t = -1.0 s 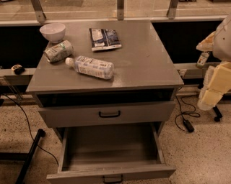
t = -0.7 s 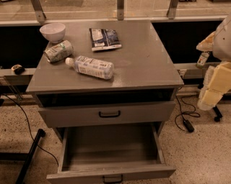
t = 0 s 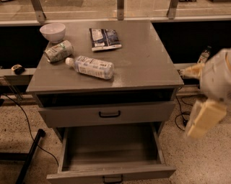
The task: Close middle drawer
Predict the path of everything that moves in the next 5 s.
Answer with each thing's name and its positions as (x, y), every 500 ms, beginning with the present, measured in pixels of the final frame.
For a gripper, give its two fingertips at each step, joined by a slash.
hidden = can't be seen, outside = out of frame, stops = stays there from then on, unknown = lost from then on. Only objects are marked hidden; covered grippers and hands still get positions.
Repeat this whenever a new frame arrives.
robot gripper: (183, 73)/(188, 138) (177, 90)/(182, 159) (168, 111)/(174, 171) (159, 134)/(165, 177) (149, 157)/(155, 183) (144, 161)/(150, 183) (139, 165)/(145, 183) (135, 175)/(139, 183) (137, 183)/(138, 183) (137, 183)/(137, 183) (136, 181)/(136, 183)

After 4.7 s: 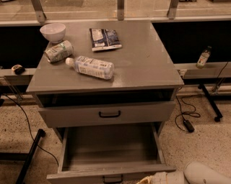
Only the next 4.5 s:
gray drawer with black handle: (111, 152) (111, 152) (111, 151) (111, 150) (111, 143) (111, 136) (110, 131) (110, 127) (110, 125) (110, 124)
robot gripper: (136, 183)/(136, 183) (135, 180)/(135, 182) (135, 178)/(135, 181) (134, 176)/(134, 179) (127, 167)/(127, 170) (122, 159)/(122, 161) (117, 153)/(117, 155) (112, 148)/(112, 151) stops

